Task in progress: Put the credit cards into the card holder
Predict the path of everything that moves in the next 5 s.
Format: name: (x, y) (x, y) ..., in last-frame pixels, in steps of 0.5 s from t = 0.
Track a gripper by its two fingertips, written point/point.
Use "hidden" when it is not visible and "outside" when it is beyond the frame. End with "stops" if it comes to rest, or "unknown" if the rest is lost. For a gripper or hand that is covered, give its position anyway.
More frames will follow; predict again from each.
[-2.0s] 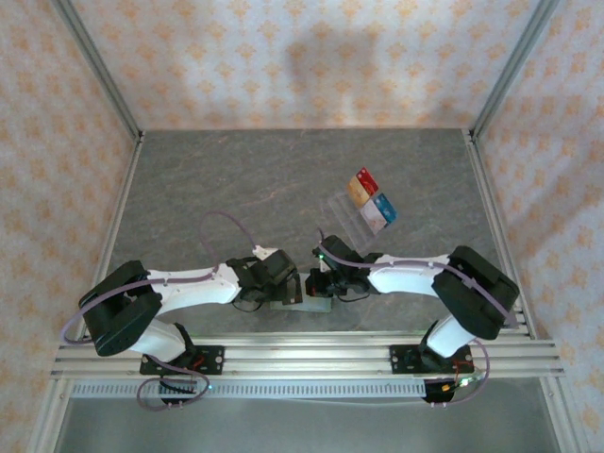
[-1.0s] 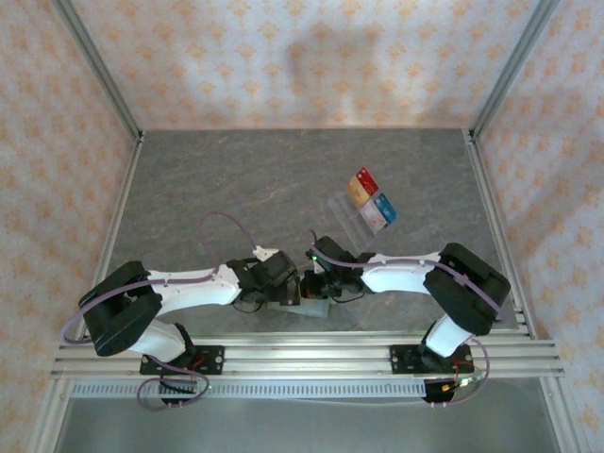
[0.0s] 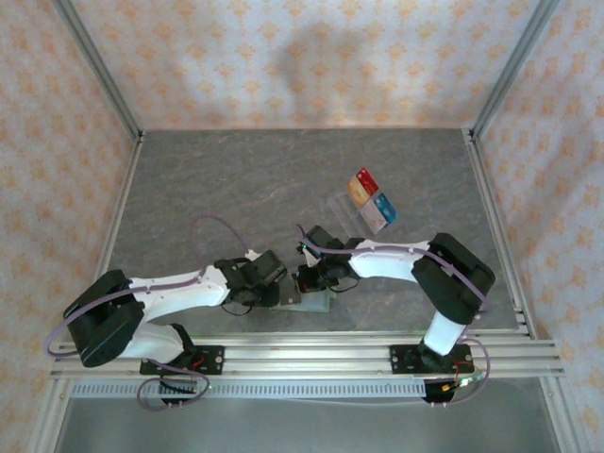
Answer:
robot's right gripper: (302, 288)/(302, 288) (304, 284)/(304, 284) (303, 288)/(303, 288) (301, 289)/(301, 289) (295, 291)/(300, 290) (302, 284)/(306, 284) (309, 274)/(317, 272) (312, 277)/(319, 275) (315, 275)/(315, 275) (295, 274)/(297, 274) (276, 279)/(284, 278)

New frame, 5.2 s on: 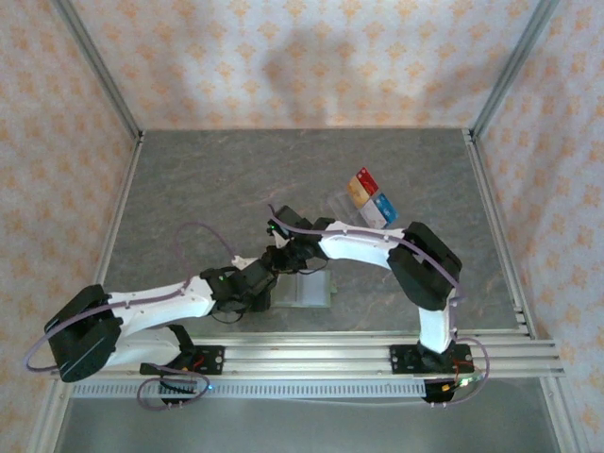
robot's left gripper: (249, 299)/(264, 299) (249, 288)/(270, 288) (259, 287)/(278, 288) stops
robot's right gripper: (265, 273)/(274, 272) (304, 228)/(314, 228) (366, 203)/(377, 203) (371, 209)/(381, 208) (372, 214)/(380, 213) (372, 214)/(380, 213) (371, 211)/(379, 210) (372, 206)/(380, 205) (371, 207)/(379, 206) (372, 209)/(380, 207) (371, 213)/(379, 212)

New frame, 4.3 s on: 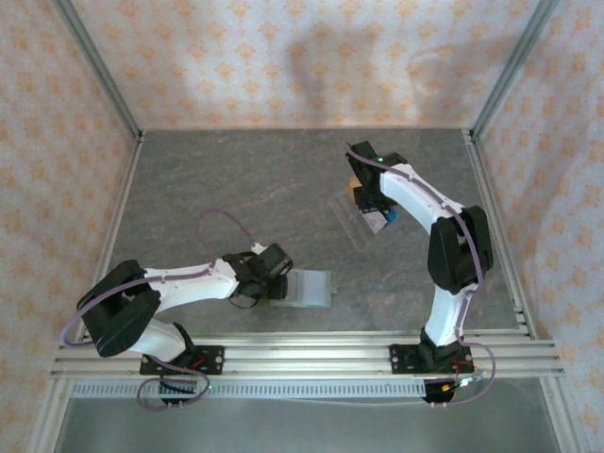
pale pink credit card: (373, 216) (372, 217) (372, 217) (371, 217) (370, 218) (369, 218) (369, 218) (369, 218) (366, 210) (363, 200) (336, 231)
robot's right gripper: (372, 208)/(379, 206) (371, 213)/(379, 211) (372, 211)/(379, 210) (370, 211)/(378, 210) (370, 213)/(376, 212) (370, 218)/(375, 217) (369, 218)/(375, 217) (369, 217)/(374, 216) (371, 216)/(372, 216) (373, 209)/(373, 209) (337, 233)/(337, 233)

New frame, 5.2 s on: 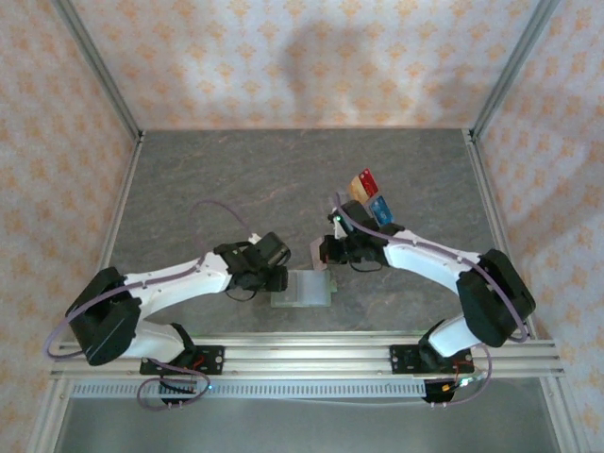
pale pink credit card: (319, 255) (306, 263) (301, 267) (301, 269) (301, 270) (301, 271) (301, 273) (301, 273) (301, 273) (300, 275) (299, 279)
robot's right gripper: (322, 255)/(322, 255) (308, 264)/(308, 264) (309, 272)/(309, 272) (305, 270)/(305, 270) (303, 271)/(303, 271) (305, 271)/(305, 271) (306, 274)/(306, 274) (307, 274)/(307, 274) (306, 273)/(306, 273) (304, 276)/(304, 276) (305, 280)/(305, 280)

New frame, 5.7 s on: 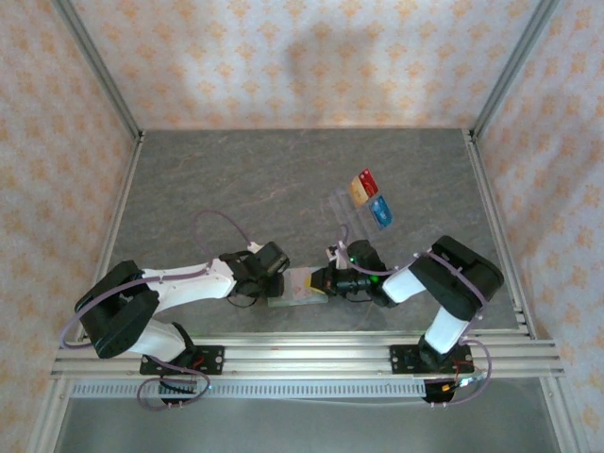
robot's right gripper: (306, 284)/(306, 284) (308, 287)/(308, 287) (303, 287)/(303, 287) (304, 286)/(304, 286) (303, 283)/(303, 283) (300, 278)/(300, 278) (299, 279)/(299, 279) (299, 281)/(299, 281) (299, 283)/(300, 283) (295, 284)/(298, 284) (294, 284)/(301, 284)

